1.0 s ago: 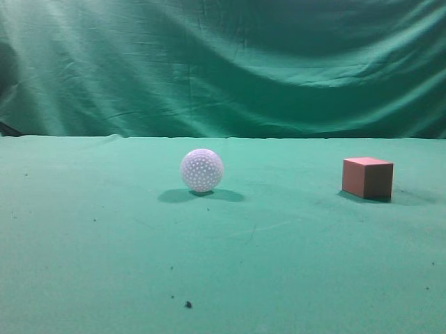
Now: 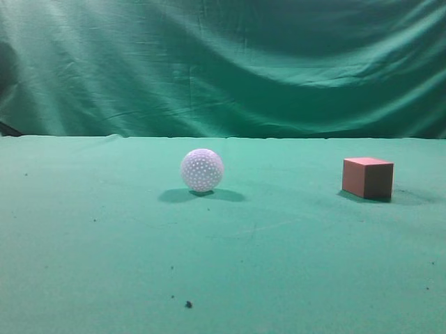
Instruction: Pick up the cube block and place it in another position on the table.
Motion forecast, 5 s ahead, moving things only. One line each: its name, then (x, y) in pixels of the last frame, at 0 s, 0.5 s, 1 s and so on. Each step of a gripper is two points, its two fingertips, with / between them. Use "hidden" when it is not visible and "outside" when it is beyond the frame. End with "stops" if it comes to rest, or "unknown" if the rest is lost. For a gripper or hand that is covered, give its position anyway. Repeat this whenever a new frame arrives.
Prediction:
red cube block: (368, 178) (368, 178) (368, 178) (368, 178) (368, 178) (368, 178) (361, 165) (340, 124) (381, 117) (376, 153) (376, 153)
black robot gripper: outside outside outside outside outside (367, 102)/(401, 104) (338, 147)/(402, 142) (333, 123)/(365, 121) (373, 117)/(402, 116) (367, 143)/(397, 143) (379, 48)/(391, 49)

